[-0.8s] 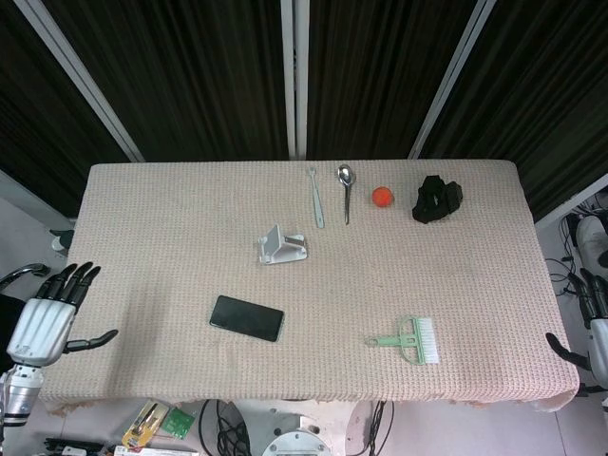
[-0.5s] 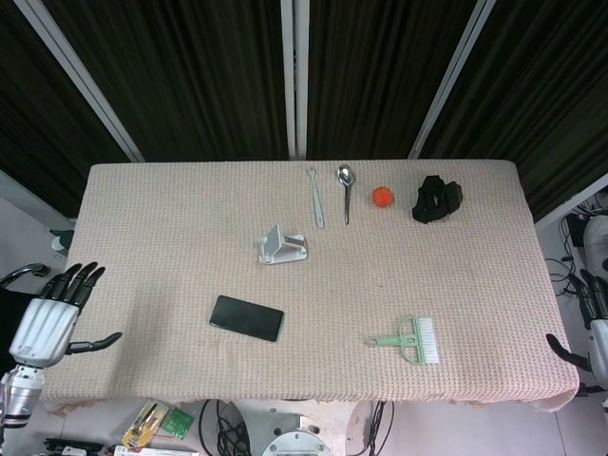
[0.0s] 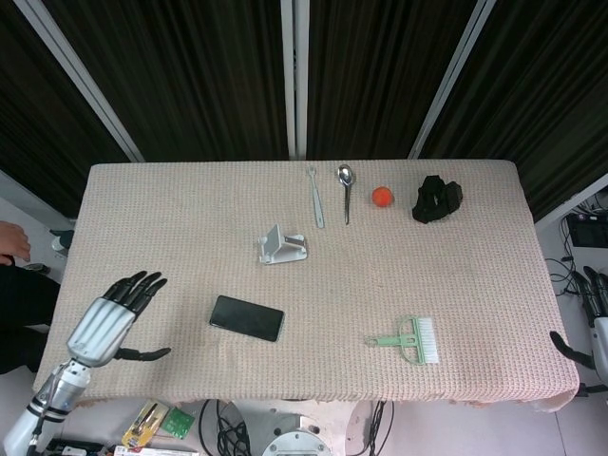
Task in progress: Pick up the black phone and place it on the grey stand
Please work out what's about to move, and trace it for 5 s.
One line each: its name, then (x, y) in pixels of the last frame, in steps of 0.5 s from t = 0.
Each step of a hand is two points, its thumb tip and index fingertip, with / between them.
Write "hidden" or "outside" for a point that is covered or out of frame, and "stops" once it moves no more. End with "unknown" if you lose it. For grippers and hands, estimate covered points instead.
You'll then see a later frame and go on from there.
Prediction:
black phone: (247, 318) (247, 318) (247, 318) (247, 318) (247, 318) (247, 318) (246, 320) (242, 318) (230, 308) (214, 268) (230, 235)
left robot hand: (170, 350)/(166, 279) (228, 357)/(235, 295) (257, 361)/(274, 303) (251, 351)/(270, 299) (248, 344)/(269, 299) (249, 342)/(269, 302) (245, 341)/(267, 305) (241, 339)/(263, 304) (236, 328)/(250, 292) (225, 285)/(222, 246) (241, 251)/(229, 212)
right robot hand: (551, 333)/(573, 272) (558, 333)/(580, 272) (562, 333)/(584, 273) (560, 333)/(581, 272) (559, 333)/(580, 272) (560, 333)/(580, 273) (563, 333)/(583, 273) (567, 335)/(588, 275) stops
human hand on the left: (10, 263)/(29, 259) (36, 290)/(47, 284) (14, 370)/(32, 353) outside outside (13, 240)/(26, 238) (6, 281)/(21, 279) outside (3, 279)/(13, 280) (10, 259)/(21, 260) (14, 263)/(27, 264)

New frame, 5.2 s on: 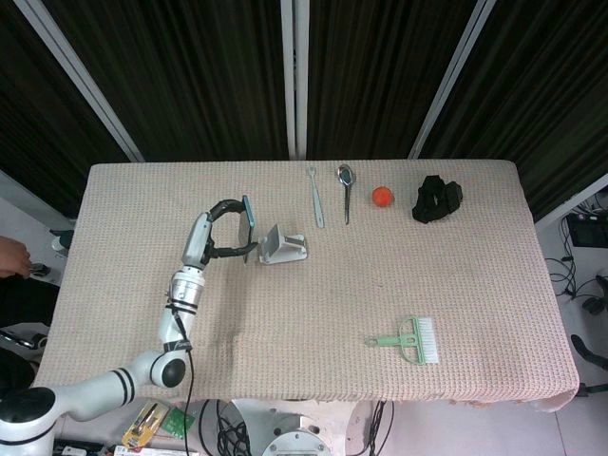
black phone: (246, 229) (266, 228) (276, 229) (275, 230) (275, 232) (275, 232) (275, 234) (276, 236) (273, 229) (274, 232) (274, 234)
left robot hand: (257, 244)/(244, 206) (276, 243)/(267, 205) (285, 245)/(280, 208) (285, 246)/(280, 210) (285, 247)/(281, 212) (286, 246)/(281, 212) (285, 249)/(282, 215) (286, 251)/(283, 218) (280, 242)/(280, 210) (279, 244)/(275, 203) (271, 253)/(263, 204)
right robot hand: (572, 336)/(597, 276) (582, 338)/(604, 280) (588, 340)/(606, 283) (588, 338)/(606, 283) stops
human hand on the left: (13, 274)/(28, 276) outside outside (15, 264)/(32, 264) (14, 265)/(32, 265) outside outside (14, 258)/(29, 259) outside outside outside

